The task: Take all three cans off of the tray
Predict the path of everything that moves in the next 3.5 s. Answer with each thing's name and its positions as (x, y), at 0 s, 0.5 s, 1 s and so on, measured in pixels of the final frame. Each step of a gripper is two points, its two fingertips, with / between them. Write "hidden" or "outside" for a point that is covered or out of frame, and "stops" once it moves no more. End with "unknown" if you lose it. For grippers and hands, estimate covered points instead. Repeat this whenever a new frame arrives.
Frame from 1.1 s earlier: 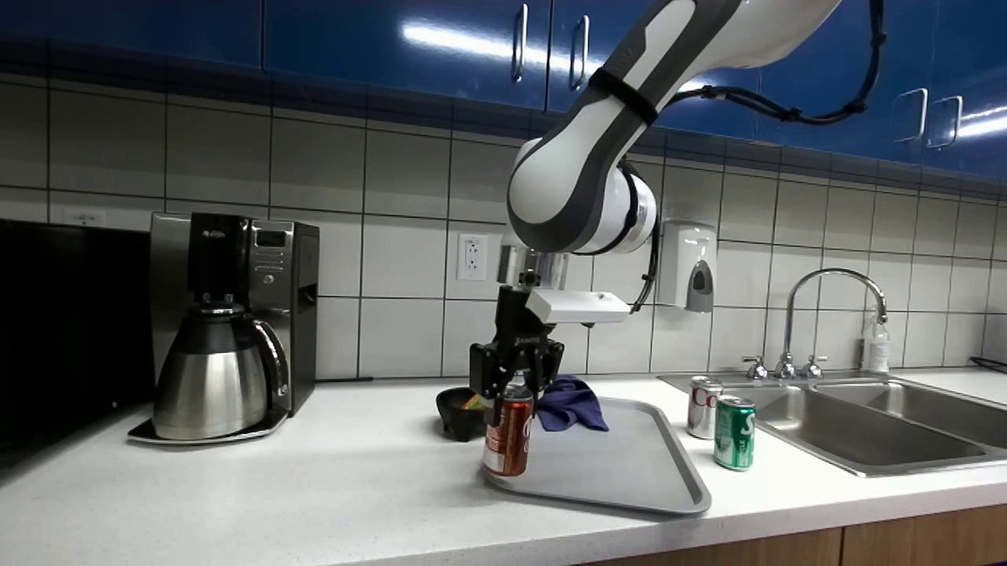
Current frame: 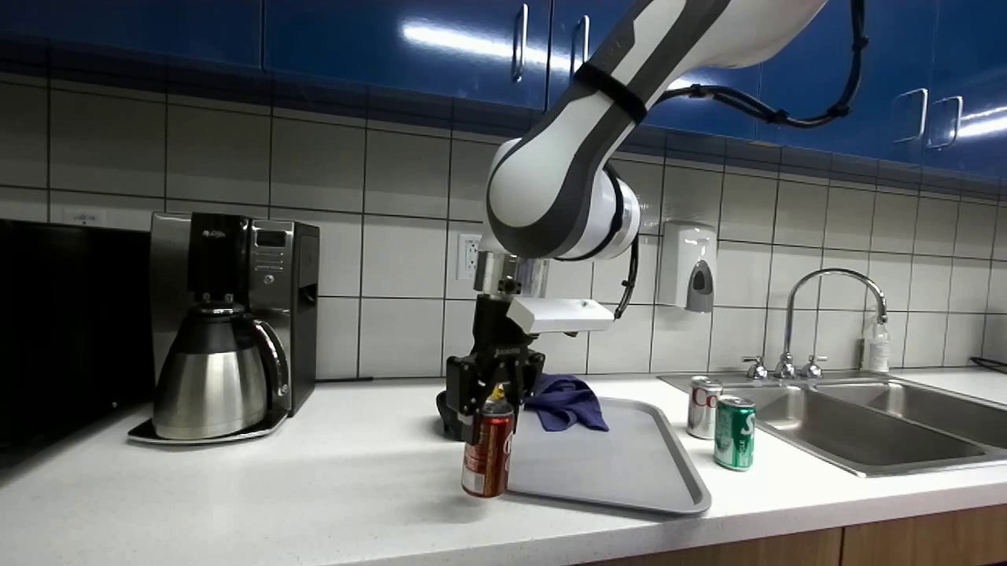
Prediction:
red soda can: (488, 451) (486, 460) (483, 467) stops
gripper: (505, 430)/(472, 441) (504, 439)/(471, 450) (507, 433)/(464, 448) (508, 426)/(459, 442) (502, 407)/(453, 418) (522, 385)/(475, 394) (558, 370)/(514, 382) (601, 362)/(560, 376)

